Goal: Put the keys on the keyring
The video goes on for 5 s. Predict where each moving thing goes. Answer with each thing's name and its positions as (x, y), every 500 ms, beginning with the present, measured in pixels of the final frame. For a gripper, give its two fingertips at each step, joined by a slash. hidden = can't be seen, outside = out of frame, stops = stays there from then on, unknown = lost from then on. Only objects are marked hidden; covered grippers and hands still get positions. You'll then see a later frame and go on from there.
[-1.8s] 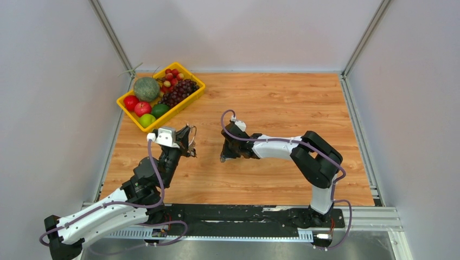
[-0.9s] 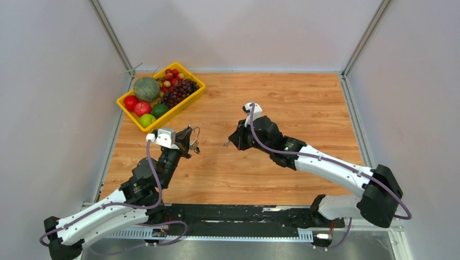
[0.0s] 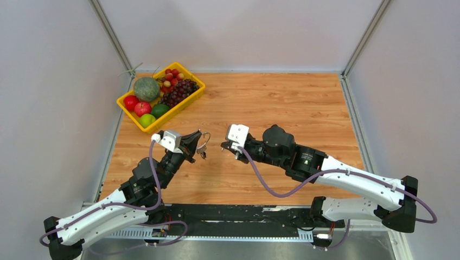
metal keyring with keys: (203, 144) (210, 147) (214, 150) (214, 150) (213, 150) (213, 149) (210, 147) (209, 147) (208, 146) stops
blue-headed key: (222, 149) (222, 157) hidden hidden hidden hidden (247, 180) (248, 178) (239, 175) (239, 174) hidden
robot's left gripper: (200, 132)/(200, 132) (206, 135)/(206, 135) (210, 138)/(210, 138) (211, 138)/(211, 138) (211, 138)/(211, 138) (210, 138)/(210, 138) (207, 136)/(207, 136) (206, 135)/(206, 135) (203, 134)/(203, 134) stops
robot's right gripper: (221, 146)/(221, 146) (222, 155)/(222, 155) (220, 151)/(220, 151) (216, 146)/(216, 146) (219, 149)/(219, 149) (227, 162)/(227, 162) (249, 177)/(249, 177) (239, 171)/(239, 171) (239, 164)/(248, 164) (239, 167)/(248, 158) (244, 175)/(244, 163)

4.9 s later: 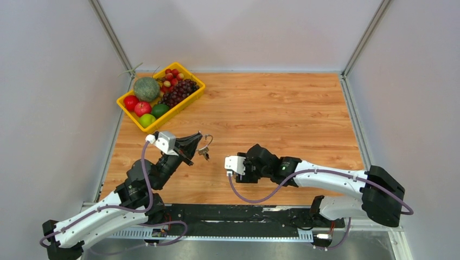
metal keyring with keys: (206, 145) (205, 146) (204, 146) (205, 146) (205, 147) (205, 147) (205, 147) (208, 148) (215, 157) (217, 166) (218, 172)
robot's left gripper: (201, 134)/(201, 134) (200, 134)/(200, 134) (200, 135)/(200, 135) (200, 135)/(200, 135) (201, 135)/(201, 135) (201, 135)/(201, 135) (201, 135)/(201, 135) (203, 138)/(203, 138) (213, 147)/(213, 147) (215, 155)/(215, 155) (216, 163)/(216, 163)
robot's right gripper: (243, 175)/(244, 161) (242, 178)/(239, 170) (237, 173)/(235, 167) (237, 175)/(234, 170) (235, 173)/(234, 171) (235, 174)/(235, 174) (228, 177)/(228, 177) (220, 175)/(220, 175) (215, 176)/(215, 176) stops

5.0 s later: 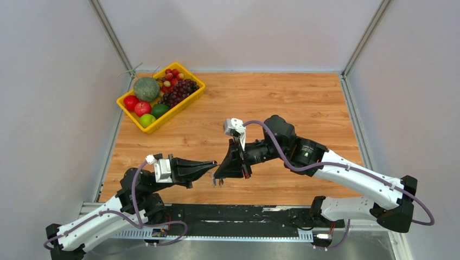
metal keyring with keys: (218, 172) (218, 175) (218, 176) (219, 177) (219, 177) (220, 178) (221, 179) (220, 176) (217, 168) (209, 155) (206, 149)
blue-headed key: (214, 181) (215, 182) (214, 181) (214, 181) (214, 181) (215, 182) (216, 181) (219, 175) (226, 170) (238, 171) (243, 171)
robot's left gripper: (216, 163)/(216, 163) (214, 165)/(214, 165) (213, 167)/(213, 167) (214, 168)/(214, 168) (214, 169)/(214, 169) (214, 171)/(214, 171) (216, 171)/(216, 171) (216, 169)/(216, 169) (213, 151)/(213, 151) (205, 138)/(205, 138) (203, 138)/(203, 138)
robot's right gripper: (215, 176)/(215, 176) (215, 176)/(215, 176) (213, 175)/(213, 175) (213, 175)/(213, 175) (214, 175)/(214, 175) (214, 174)/(214, 174) (215, 174)/(215, 174) (216, 174)/(216, 174) (228, 162)/(228, 162) (240, 165)/(240, 165) (246, 169)/(246, 169)

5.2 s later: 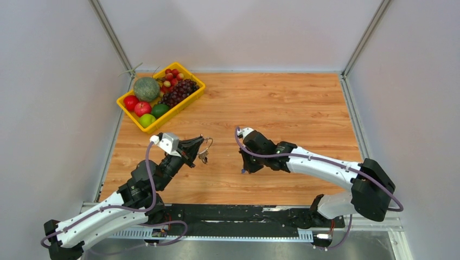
blue-headed key: (244, 171) (228, 166) hidden hidden hidden hidden hidden hidden hidden (201, 134) (201, 134)
robot's right gripper: (244, 168)/(244, 168) (230, 163)/(230, 163) (221, 142)/(221, 142) (214, 133)/(214, 133) (211, 133)/(211, 133) (206, 130)/(206, 130) (204, 133)/(204, 133) (202, 136)/(202, 136) (202, 137)/(202, 137) (198, 138)/(198, 138) (195, 136)/(195, 136)

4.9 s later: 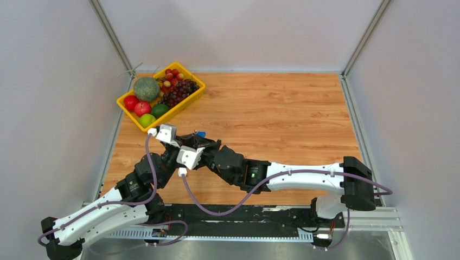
blue-headed key: (201, 134) hidden hidden hidden (213, 137) (208, 136) stops
robot's right gripper: (195, 136)/(195, 136) (200, 134)/(200, 134) (209, 130)/(209, 130) (212, 135)/(212, 135) (207, 138)/(207, 138) (207, 137)/(207, 137) (207, 138)/(207, 138) (205, 138)/(205, 138) (204, 138)/(204, 138) stops

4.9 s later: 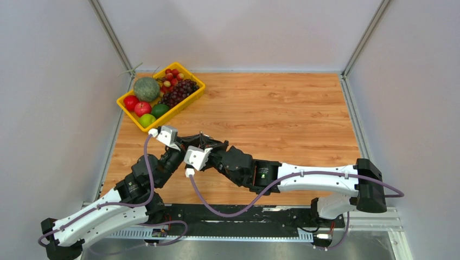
metal keyring with keys: hidden hidden hidden hidden (213, 156) (216, 158) (217, 159) (218, 161) stops
blue-headed key: (205, 135) hidden hidden hidden hidden hidden hidden (215, 150) (217, 156) stops
robot's left gripper: (203, 135)/(203, 135) (207, 138)/(207, 138) (210, 141)/(210, 141) (211, 141)/(211, 141) (213, 144)/(213, 144) (216, 148)/(216, 148) (214, 148)/(214, 148) (215, 151)/(215, 151) (216, 157)/(216, 157) (215, 159)/(215, 159) (212, 158)/(213, 160)
robot's right gripper: (201, 137)/(201, 137) (204, 133)/(204, 133) (207, 132)/(207, 132) (212, 131)/(215, 126) (213, 133)/(221, 123) (214, 134)/(219, 122) (224, 154)/(229, 141) (235, 170)/(239, 152) (229, 171)/(232, 153) (225, 167)/(225, 166) (223, 164)/(223, 164)

